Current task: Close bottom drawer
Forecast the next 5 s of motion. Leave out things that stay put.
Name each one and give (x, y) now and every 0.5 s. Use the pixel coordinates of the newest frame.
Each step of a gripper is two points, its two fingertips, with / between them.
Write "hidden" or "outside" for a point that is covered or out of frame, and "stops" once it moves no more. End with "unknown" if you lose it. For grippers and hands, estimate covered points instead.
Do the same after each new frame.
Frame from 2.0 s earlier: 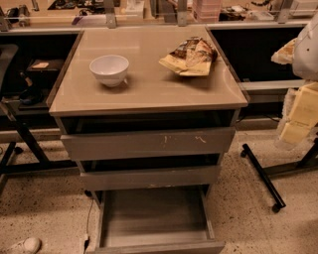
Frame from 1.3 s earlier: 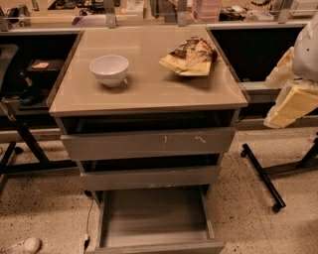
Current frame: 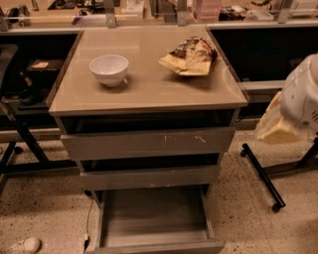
robot gripper with yellow fingers: (257, 130)/(260, 138) (242, 174)/(246, 181) (228, 217)/(231, 224) (222, 228)/(224, 234) (209, 244)/(211, 250) (204, 251)/(206, 252) (198, 252)/(201, 252) (192, 252)/(194, 252) (185, 252)/(187, 252) (182, 252)/(184, 252) (179, 252)/(181, 252)

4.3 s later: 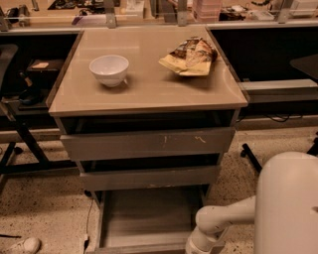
grey wooden drawer: (155, 220) (155, 220) (155, 220) (155, 220) (155, 220) (155, 220) (155, 220) (155, 217) (153, 210) (152, 204) (152, 204)
robot gripper with yellow fingers: (183, 252)/(185, 252) (180, 252)/(182, 252) (178, 252)/(180, 252) (176, 252)/(178, 252) (175, 252)/(178, 252) (175, 252)/(177, 252) (175, 252)/(177, 252) (176, 251)/(178, 252) (179, 246)/(181, 249) (179, 246)/(182, 250) (176, 250)/(179, 252)

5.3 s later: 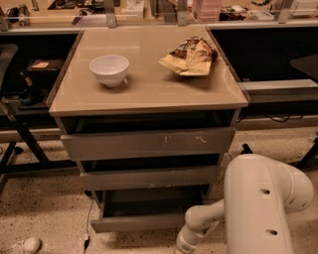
grey wooden drawer: (152, 204) (152, 204) (152, 204) (152, 204) (152, 204) (151, 200) (151, 197) stops
robot gripper with yellow fingers: (174, 252)/(177, 252) (174, 250)/(177, 252) (175, 242)/(178, 247) (175, 233)/(178, 237) (174, 226)/(177, 229) (175, 219)/(178, 223) (174, 214)/(177, 217) (175, 212)/(178, 215) (174, 212)/(177, 215) (174, 212)/(177, 215) (179, 207)/(172, 221)

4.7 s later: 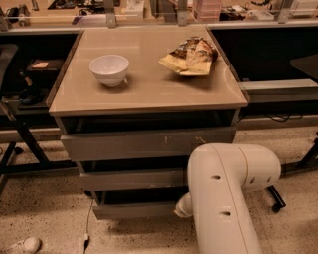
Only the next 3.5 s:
robot gripper with yellow fingers: (174, 212)/(177, 215) (182, 205)/(170, 224) (182, 202)/(175, 223) (179, 201)/(185, 216) (175, 199)/(195, 209) (178, 198)/(199, 208) (189, 197)/(210, 208) (201, 197)/(221, 208)

